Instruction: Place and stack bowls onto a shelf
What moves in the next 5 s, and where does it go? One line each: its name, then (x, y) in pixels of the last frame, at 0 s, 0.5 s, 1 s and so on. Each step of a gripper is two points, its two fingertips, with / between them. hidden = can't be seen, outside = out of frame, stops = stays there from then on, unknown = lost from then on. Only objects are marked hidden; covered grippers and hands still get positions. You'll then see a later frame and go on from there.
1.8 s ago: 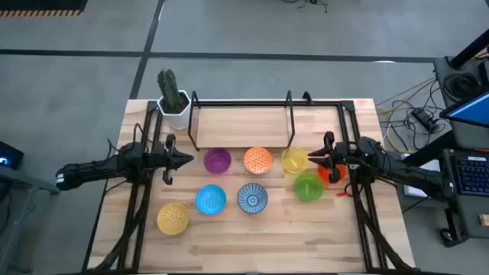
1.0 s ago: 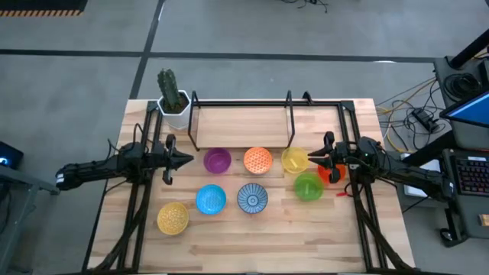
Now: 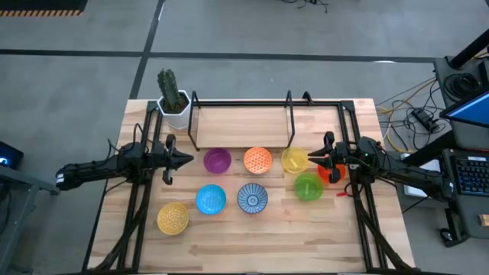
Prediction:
robot's left gripper: (194, 158)/(194, 158) (194, 158)/(194, 158) (194, 158)/(194, 158) (194, 158)/(194, 158) (192, 156)/(192, 156) (174, 136)/(174, 136) (183, 137)/(183, 137) (193, 144)/(193, 144) (191, 143)/(191, 143) (193, 145)/(193, 145) (189, 149)/(189, 149)
robot's right gripper: (306, 160)/(306, 157) (306, 160)/(306, 157) (306, 160)/(306, 157) (306, 160)/(306, 157) (306, 156)/(306, 153) (310, 142)/(310, 139) (301, 133)/(301, 130) (290, 146)/(290, 143) (271, 156)/(272, 153) (251, 155)/(252, 152) (250, 164)/(250, 161)

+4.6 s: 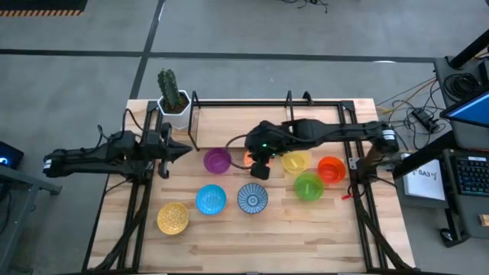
orange patterned bowl: (258, 160) (258, 160) (258, 160) (257, 160) (257, 159) (256, 150) (256, 135) (257, 128) (258, 121) stops
robot's right gripper: (248, 156)/(249, 153) (250, 166)/(251, 163) (251, 167)/(251, 164) (246, 174)/(248, 167) (248, 172)/(249, 171) (247, 167)/(247, 167) (243, 129)/(243, 129) (251, 128)/(252, 127) (251, 130)/(252, 129) (251, 131)/(253, 127) (245, 132)/(248, 126)

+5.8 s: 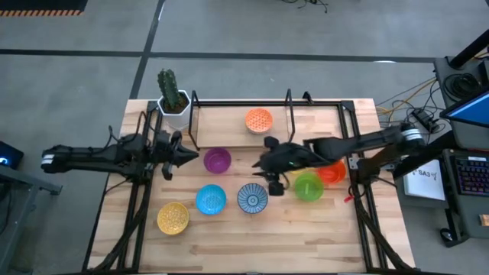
light blue bowl: (211, 199) (211, 199) (211, 199) (211, 199) (211, 199) (211, 199) (211, 201) (214, 197) (226, 175) (238, 148) (244, 133)
robot's left gripper: (200, 155)/(200, 155) (210, 171)/(210, 171) (208, 190)/(208, 190) (207, 199)/(207, 201) (202, 185)/(204, 192) (206, 186)/(208, 192) (206, 189)/(207, 192) (208, 188)/(208, 188) (224, 161)/(224, 161) (232, 138)/(232, 138) (235, 124)/(235, 124)
robot's right gripper: (253, 173)/(253, 168) (268, 175)/(267, 171) (272, 173)/(272, 170) (272, 176)/(272, 172) (273, 176)/(273, 173) (273, 177)/(273, 174) (273, 177)/(273, 174) (273, 177)/(272, 174) (279, 166)/(279, 162) (288, 169)/(287, 166) (292, 168)/(291, 164)

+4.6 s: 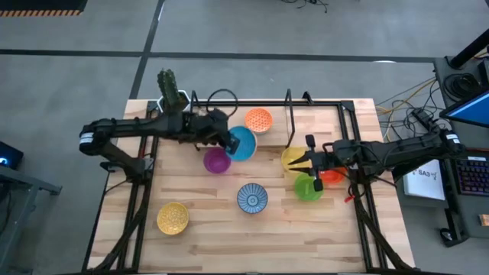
light blue bowl: (240, 144) (245, 131) (251, 118) (254, 114) (256, 115) (258, 116) stops
robot's left gripper: (232, 134)/(232, 134) (235, 122)/(235, 122) (240, 111)/(241, 111) (248, 108)/(248, 108) (247, 110)/(248, 110) (248, 110)/(248, 111) (248, 111)/(248, 111) (248, 112)/(248, 112) (249, 112)/(250, 112) (249, 111)/(250, 112) (248, 105)/(252, 109)

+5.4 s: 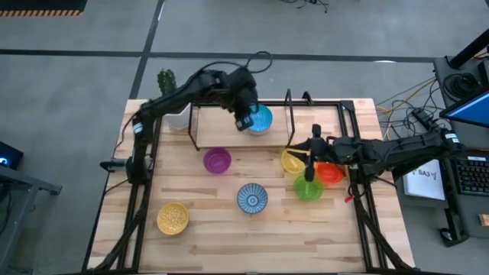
purple plastic bowl: (217, 160) (217, 160) (217, 160) (217, 160) (217, 160) (217, 160) (217, 160) (217, 160) (218, 163) (225, 157) (225, 141)
robot's left gripper: (247, 109)/(249, 114) (238, 131)/(239, 136) (220, 136)/(222, 141) (212, 139)/(213, 143) (213, 139)/(214, 143) (219, 160)/(220, 164) (216, 179)/(216, 184) (217, 170)/(218, 177) (219, 179)/(220, 180) (228, 178)/(228, 178) (225, 140)/(225, 140)
robot's right gripper: (286, 150)/(287, 147) (276, 128)/(276, 128) (260, 102)/(260, 102) (257, 102)/(257, 102) (258, 101)/(258, 101) (258, 128)/(258, 128) (263, 164)/(263, 164) stops

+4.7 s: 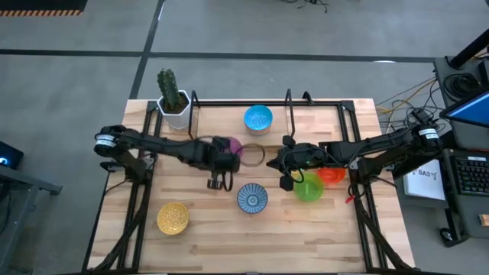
purple plastic bowl: (228, 150) (223, 134) (219, 119) stops
translucent yellow bowl: (295, 160) (295, 160) (295, 160) (295, 160) (295, 160) (295, 160) (295, 160) (289, 162) (282, 165) (275, 167) (252, 141)
robot's left gripper: (227, 164)/(227, 164) (224, 132)/(224, 132) (222, 131)/(222, 131) (224, 136)/(225, 141) (226, 156)/(225, 161) (217, 152)/(216, 158) (213, 155)/(213, 160) (209, 154)/(209, 159) (209, 154)/(209, 159) (210, 153)/(209, 159) (207, 142)/(207, 148)
robot's right gripper: (266, 165)/(266, 165) (266, 165)/(266, 165) (266, 165)/(266, 165) (266, 165)/(266, 165) (269, 164)/(269, 164) (289, 171)/(289, 171) (289, 168)/(289, 168) (282, 167)/(288, 164) (284, 166)/(284, 165) (266, 173)/(266, 173) (233, 147)/(233, 147)

